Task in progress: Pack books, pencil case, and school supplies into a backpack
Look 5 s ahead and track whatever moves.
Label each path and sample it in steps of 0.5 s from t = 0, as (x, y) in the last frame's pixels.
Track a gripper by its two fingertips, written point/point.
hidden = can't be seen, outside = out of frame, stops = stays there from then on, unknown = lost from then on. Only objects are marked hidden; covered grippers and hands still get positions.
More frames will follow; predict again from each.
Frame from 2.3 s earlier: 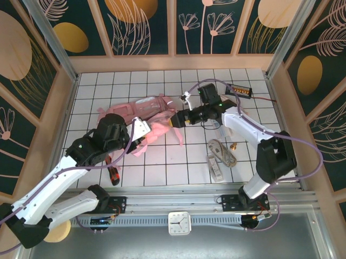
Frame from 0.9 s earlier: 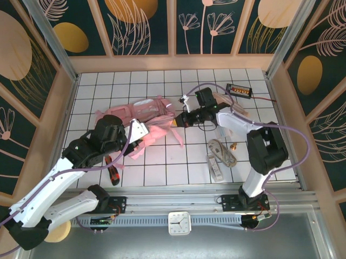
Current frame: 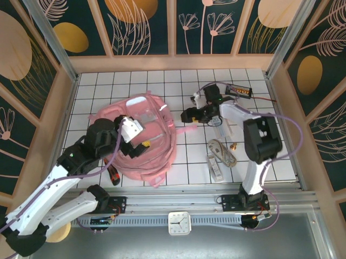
robot's left gripper: (133, 121)/(147, 140) (129, 119)/(149, 127) (134, 128)/(153, 136) (145, 134)/(159, 148) (147, 142)/(155, 152) (149, 140)/(149, 141) (145, 141)/(145, 141) (144, 139)/(144, 139) (143, 138)/(143, 139) (141, 139)/(142, 139) (146, 133)/(147, 133)
robot's right gripper: (181, 120)/(191, 119) (174, 112)/(184, 112) (168, 122)/(177, 123) (169, 126)/(177, 128) (170, 125)/(177, 127) (173, 117)/(182, 116) (170, 115)/(173, 103) (167, 128)/(168, 114) (162, 127)/(162, 119) (166, 123)/(166, 122) (173, 129)/(173, 129)

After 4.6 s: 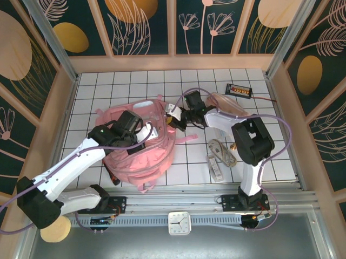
pink backpack: (137, 141) (141, 133) (147, 123) (161, 116) (171, 113) (172, 114) (172, 116) (171, 116) (173, 118) (171, 115) (170, 113)
robot's left gripper: (142, 139)/(142, 139) (148, 130)/(148, 131) (162, 117)/(162, 117) (178, 105)/(178, 105) (187, 97)/(188, 97) (182, 94)/(183, 94) (182, 97)/(183, 97) (184, 95)/(184, 95) (184, 100)/(185, 100) (154, 99)/(168, 99) (163, 134)/(171, 133)
robot's right gripper: (167, 122)/(167, 122) (174, 130)/(174, 130) (172, 129)/(172, 129) (158, 142)/(159, 141) (142, 149)/(145, 147) (171, 124)/(184, 123) (185, 116)/(195, 116) (172, 137)/(181, 130) (177, 114)/(186, 111) (177, 107)/(177, 107) (174, 99)/(175, 100)

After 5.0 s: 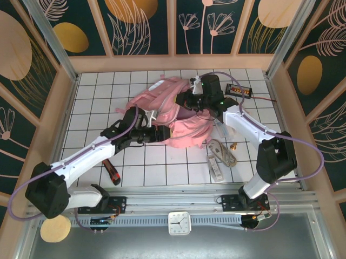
robot's left gripper: (163, 134)/(171, 133) (173, 127)/(181, 125) (170, 128)/(179, 127) (172, 126)/(179, 125) (174, 124)/(178, 124) (172, 126)/(172, 126) (152, 133)/(152, 133) (170, 127)/(179, 126) (168, 126)/(177, 125) (166, 126)/(171, 126) (162, 129)/(162, 129)

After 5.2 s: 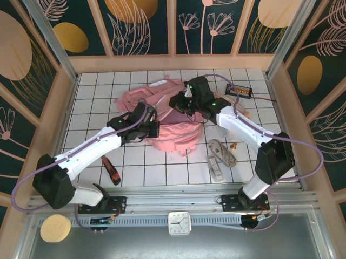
pink backpack: (163, 115) (164, 117) (164, 117) (164, 117) (164, 117) (165, 117) (165, 118) (166, 118) (166, 118) (166, 118) (169, 119)
robot's left gripper: (155, 128)/(156, 128) (159, 132)/(161, 132) (159, 134)/(160, 134) (156, 134)/(160, 134) (153, 136)/(159, 136) (154, 136)/(161, 135) (161, 133)/(168, 134) (163, 133)/(167, 133) (163, 135)/(167, 135) (164, 135)/(164, 135) (150, 134)/(150, 135)
robot's right gripper: (169, 102)/(170, 103) (169, 103)/(170, 103) (169, 103)/(170, 104) (169, 103)/(170, 104) (170, 104)/(171, 104) (171, 104)/(172, 104) (171, 104)/(172, 105) (172, 104)/(172, 105) (172, 105)/(173, 105) (172, 105)/(173, 105) (176, 106)/(176, 106)

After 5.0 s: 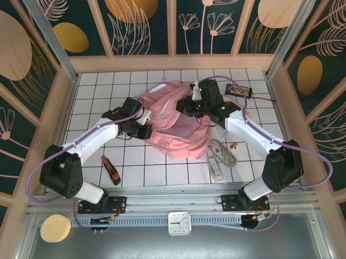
peach pencil case: (230, 107) (230, 107) (230, 107) (230, 107) (230, 107) (230, 108) (227, 109) (208, 110) (190, 112) (174, 113) (172, 115)
robot's left gripper: (150, 134)/(150, 134) (134, 115)/(151, 122) (148, 106)/(165, 118) (156, 103)/(156, 103) (152, 104)/(153, 105) (155, 105)/(156, 105) (155, 105)/(157, 105) (156, 105)/(158, 105) (159, 105)/(161, 105) (161, 105)/(162, 106) (163, 108)/(164, 108)
robot's right gripper: (176, 106)/(176, 106) (174, 102)/(174, 102) (163, 96)/(164, 96) (164, 94)/(171, 99) (208, 105)/(227, 109) (216, 110)/(233, 105) (221, 108)/(224, 107) (221, 89)/(221, 89) (183, 108)/(183, 108) (170, 106)/(170, 106) (166, 99)/(168, 108)

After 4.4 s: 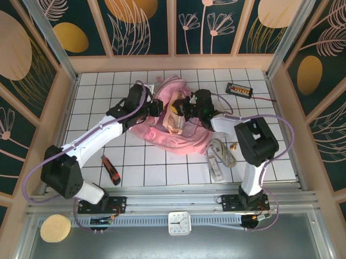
peach pencil case: (175, 113) (172, 115) (170, 116) (167, 118) stops
clear plastic ruler set: (222, 121) (222, 121) (222, 121) (222, 121) (223, 121) (224, 121) (225, 119) (222, 114) (206, 100) (168, 116) (170, 117)
robot's left gripper: (160, 104)/(161, 104) (163, 108)/(165, 108) (161, 108)/(162, 108) (148, 110)/(150, 110) (147, 110)/(149, 111) (148, 111)/(150, 111) (149, 111)/(151, 111) (150, 111)/(151, 111) (151, 111)/(153, 112) (153, 111)/(154, 111) (157, 113)/(158, 113)
robot's right gripper: (170, 105)/(171, 105) (167, 99)/(168, 105) (169, 92)/(174, 100) (210, 98)/(223, 102) (211, 115)/(226, 113) (214, 115)/(227, 113) (219, 109)/(222, 109) (222, 104)/(223, 104) (209, 94)/(209, 94) (174, 108)/(174, 108) (169, 103)/(169, 103)

